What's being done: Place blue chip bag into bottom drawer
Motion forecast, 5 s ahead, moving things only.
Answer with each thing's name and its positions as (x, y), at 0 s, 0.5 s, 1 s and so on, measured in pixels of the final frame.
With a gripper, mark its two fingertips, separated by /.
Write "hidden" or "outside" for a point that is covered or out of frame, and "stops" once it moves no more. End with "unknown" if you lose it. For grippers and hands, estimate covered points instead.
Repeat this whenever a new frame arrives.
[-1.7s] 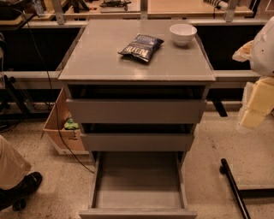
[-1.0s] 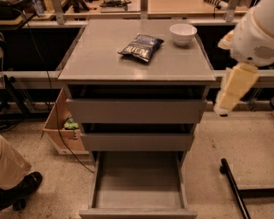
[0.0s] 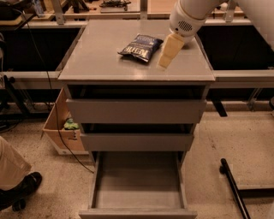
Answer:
blue chip bag: (142, 48) (142, 48) (142, 48) (142, 48) (142, 48) (141, 48) (137, 47) (134, 49) (137, 54) (141, 59) (159, 67)
robot gripper: (161, 69)/(172, 26) (156, 69)/(169, 27) (148, 67)/(163, 30) (137, 64)/(156, 35) (127, 62)/(149, 39) (127, 62)/(147, 41) (129, 58)/(141, 45) (133, 55)/(137, 49) (139, 56)/(142, 50) (145, 57)/(147, 52) (165, 62)/(167, 57)

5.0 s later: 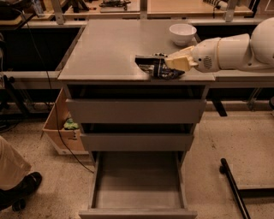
blue chip bag: (159, 67) (153, 71) (148, 81) (152, 98) (153, 119) (152, 136) (141, 150) (128, 166) (122, 174) (119, 176) (117, 170)
robot gripper: (165, 62)/(167, 57) (158, 69)/(161, 64) (154, 82)/(156, 76) (154, 106)/(156, 100) (156, 120)/(158, 115) (156, 129)/(158, 124) (146, 144)/(147, 139) (132, 161)/(134, 156) (125, 170)/(127, 166) (121, 172)/(123, 168) (118, 167)/(119, 163)

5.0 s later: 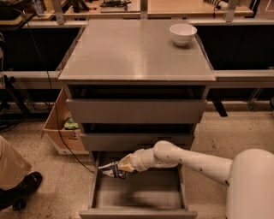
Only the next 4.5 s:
blue chip bag: (117, 170) (117, 173) (117, 175) (121, 177) (125, 178) (128, 181) (129, 184) stops
robot gripper: (118, 167)/(119, 163) (118, 170)/(120, 166) (119, 172)/(120, 169) (122, 178)/(124, 174) (125, 184)/(127, 180) (128, 191)/(131, 183) (129, 200)/(134, 182) (136, 203)/(145, 174) (147, 198)/(161, 167) (155, 195)/(171, 162)

